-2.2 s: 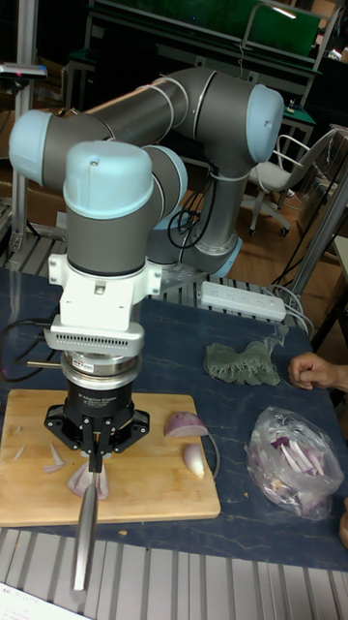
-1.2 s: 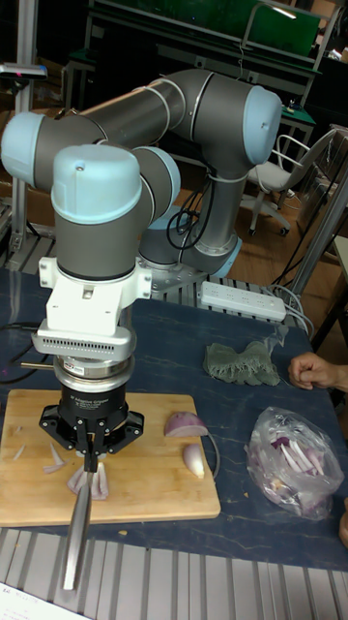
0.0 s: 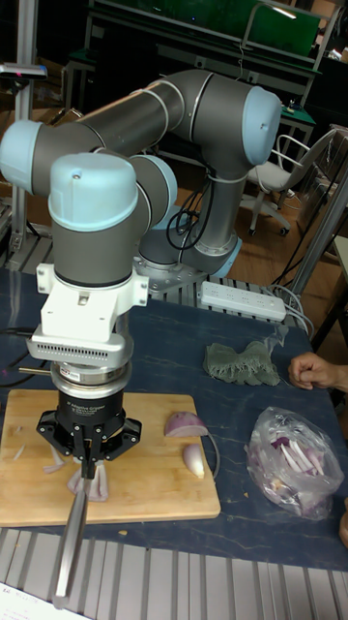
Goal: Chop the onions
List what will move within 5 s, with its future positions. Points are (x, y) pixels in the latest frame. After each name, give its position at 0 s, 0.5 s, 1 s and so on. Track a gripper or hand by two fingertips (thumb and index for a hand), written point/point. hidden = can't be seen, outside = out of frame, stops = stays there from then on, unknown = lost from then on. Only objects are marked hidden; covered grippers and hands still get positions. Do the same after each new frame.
steel knife: (78, 516) (79, 520) (80, 523) (82, 526) (83, 529) (82, 525) (78, 516) (75, 508) (72, 522) (68, 521) (63, 516)
black two-finger gripper: (84, 478)/(91, 478) (85, 481)/(91, 482) (86, 484)/(92, 485) (87, 488)/(94, 489) (89, 492)/(95, 493) (88, 488)/(94, 489) (84, 478)/(91, 478) (82, 469)/(88, 470) (80, 483)/(87, 484) (78, 483)/(85, 484) (76, 479)/(82, 480)

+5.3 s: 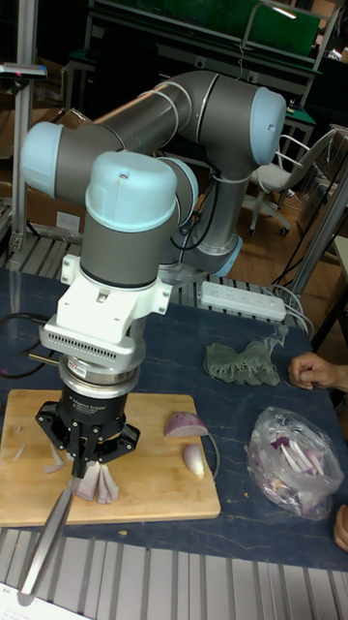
steel knife: (61, 513) (63, 513) (65, 514) (68, 514) (68, 519) (69, 523) (72, 526) (85, 521) (97, 516) (96, 512) (90, 507)
sliced red onion wedge: (94, 484) (94, 484) (94, 484) (94, 484) (94, 484) (94, 483) (96, 482) (104, 480) (113, 478) stops
black two-finger gripper: (75, 476)/(81, 478) (77, 477)/(83, 478) (79, 478)/(86, 479) (82, 478)/(89, 480) (82, 483)/(89, 484) (82, 487)/(89, 489) (85, 490)/(91, 492) (96, 485)/(103, 487) (108, 480)/(114, 482) (105, 475)/(111, 477) (96, 469)/(102, 470)

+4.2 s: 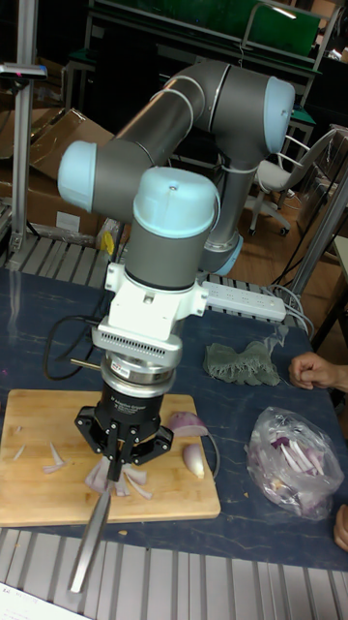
steel knife: (100, 515) (94, 510) (88, 507) (85, 508) (81, 508) (80, 506) (79, 503) (78, 500) (79, 498) stops
black two-finger gripper: (110, 479)/(116, 481) (101, 473)/(108, 474) (96, 469)/(102, 470) (96, 471)/(103, 473) (97, 473)/(103, 475) (97, 472)/(103, 474) (96, 470)/(103, 472) (96, 468)/(102, 470) (97, 466)/(103, 468) stops

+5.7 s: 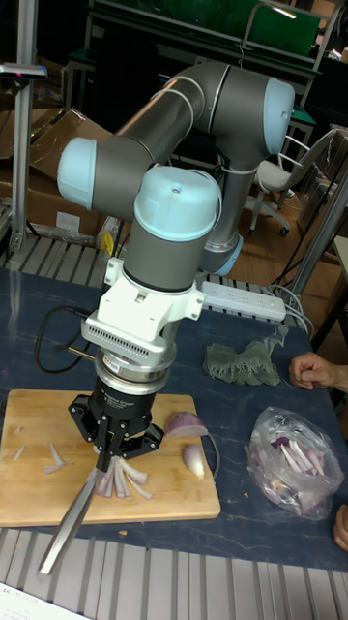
steel knife: (82, 501) (84, 508) (86, 515) (88, 520) (84, 491) (78, 468) (62, 470) (50, 471) (39, 472) (33, 473) (28, 474)
sliced red onion wedge: (115, 478) (110, 485) (106, 492) (102, 498) (102, 498) (102, 498) (102, 498) (102, 498) (105, 494) (112, 485) (118, 476)
black two-finger gripper: (98, 469)/(104, 471) (98, 475)/(104, 477) (98, 480)/(104, 482) (97, 484)/(104, 486) (91, 453)/(98, 455) (82, 428)/(89, 430) (64, 429)/(71, 431) (52, 430)/(59, 431) (41, 431)/(49, 432) (36, 432)/(44, 433) (31, 433)/(39, 434)
human hand (nearer to camera) on the right: outside outside outside outside outside outside outside outside (136, 481)/(89, 505) (143, 474)/(97, 492) (150, 466)/(104, 479)

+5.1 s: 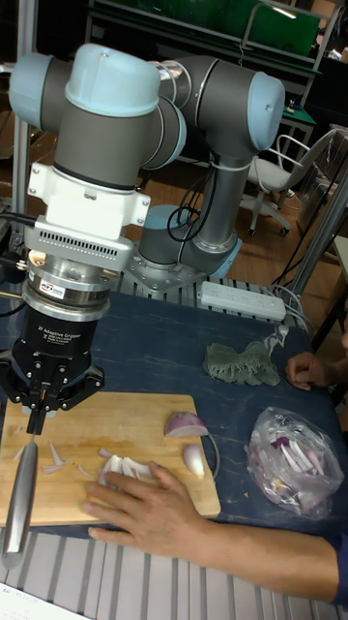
sliced red onion wedge: (120, 475) (127, 478) (132, 480) (136, 478) (142, 465) (143, 457) (142, 449) (142, 442) (142, 442) (142, 443) (142, 445)
human hand (farther from camera) on the left: (296, 379)/(292, 380) (295, 378)/(291, 380) (295, 378)/(291, 380) (295, 379)/(291, 381) (297, 384)/(292, 384) (258, 397)/(247, 399) (209, 411)/(191, 417) (160, 425)/(134, 435) (151, 429)/(127, 438) (151, 431)/(133, 438) (151, 432)/(139, 437)
human hand (nearer to camera) on the right: (151, 465)/(105, 477) (147, 468)/(113, 480) (144, 470)/(120, 482) (143, 470)/(124, 480) (145, 462)/(126, 469) (147, 457)/(129, 462) (148, 453)/(132, 455) (150, 449)/(135, 449) (151, 452)/(135, 450) (151, 457)/(135, 453) (152, 463)/(135, 456)

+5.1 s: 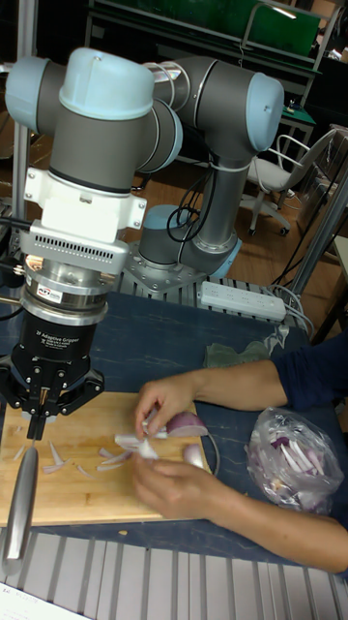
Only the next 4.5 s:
steel knife: (27, 480) (27, 480) (27, 480) (26, 479) (25, 479) (23, 476) (22, 473) (26, 470) (30, 468) (31, 467)
sliced red onion wedge: (142, 446) (141, 451) (142, 448) (143, 443) (144, 438) (142, 437) (140, 437) stops
black two-finger gripper: (30, 439)/(39, 440) (30, 439)/(39, 440) (30, 438)/(38, 439) (29, 438)/(37, 439) (28, 438)/(37, 439) (25, 434)/(33, 436) (23, 431)/(31, 432) (24, 428)/(32, 429) (25, 425)/(33, 426) (25, 423)/(33, 424)
human hand (farther from camera) on the left: (151, 432)/(140, 437) (149, 441)/(117, 437) (151, 436)/(120, 433) (155, 428)/(129, 427) (158, 420)/(137, 422) (152, 417)/(138, 419) (148, 416)/(135, 419) (149, 418)/(133, 420) (151, 420)/(130, 422) (152, 421)/(129, 422)
human hand (nearer to camera) on the right: (152, 464)/(135, 457) (139, 479)/(127, 476) (143, 469)/(132, 467) (152, 454)/(141, 452) (161, 438)/(149, 437) (158, 437)/(142, 437) (155, 439)/(137, 440) (156, 440)/(142, 440) (158, 440)/(147, 440) (159, 441)/(150, 440)

